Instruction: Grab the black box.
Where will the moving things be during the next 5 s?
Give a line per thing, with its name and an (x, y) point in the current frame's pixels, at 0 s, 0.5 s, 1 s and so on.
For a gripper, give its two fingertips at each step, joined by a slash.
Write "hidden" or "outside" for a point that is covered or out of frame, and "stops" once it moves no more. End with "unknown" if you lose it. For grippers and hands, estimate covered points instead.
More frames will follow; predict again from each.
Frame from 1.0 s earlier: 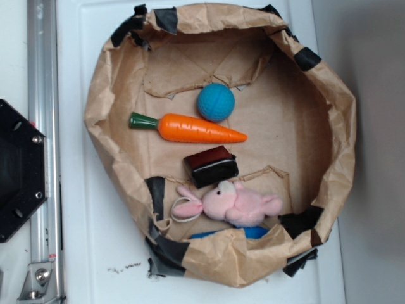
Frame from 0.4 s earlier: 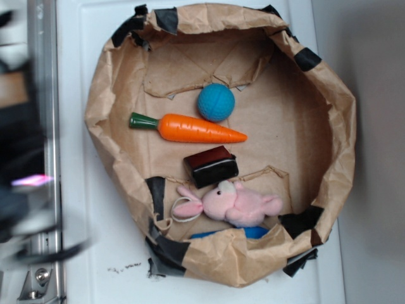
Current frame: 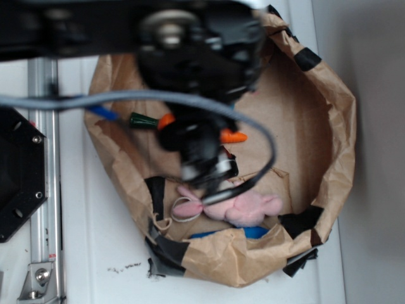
black box: (211, 167) hidden hidden hidden (178, 158) (178, 158) (177, 158) (176, 160) hidden hidden (157, 145)
orange toy carrot: (188, 129) (188, 129) hidden hidden (188, 129) (188, 129) (187, 130) (187, 123) (187, 82) hidden hidden
blue ball: (216, 102) hidden hidden (216, 112) (218, 110) (220, 109) (220, 110) hidden hidden hidden (207, 122)
black robot gripper: (184, 105)/(228, 111) (191, 136)/(236, 145) (190, 149)/(233, 157) (184, 149)/(225, 156) (168, 120)/(211, 128) (167, 82)/(210, 96) (164, 113)/(206, 130) (153, 138)/(194, 157) (158, 149)/(199, 165) (148, 133)/(189, 148) (143, 122)/(187, 131)

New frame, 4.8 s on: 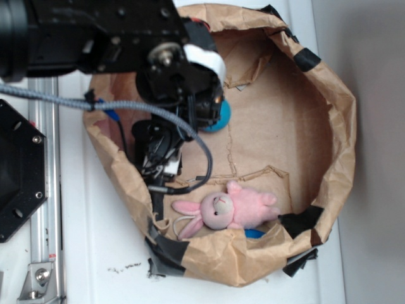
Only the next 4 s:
black box: (155, 143) (158, 147) hidden hidden (187, 119) (200, 100) (201, 100) (203, 105) (203, 117)
orange toy carrot: hidden hidden (163, 68) (163, 70) (165, 79) (166, 83) stops
blue ball: (212, 114) (202, 130) hidden hidden hidden (196, 123) (196, 123) (196, 123) hidden
black robot gripper: (143, 123)/(187, 134) (143, 123)/(186, 131) (144, 136)/(184, 147) (141, 141)/(180, 151) (159, 119)/(198, 132) (182, 93)/(223, 102) (183, 93)/(224, 101) (185, 98)/(226, 106) (185, 110)/(226, 118)

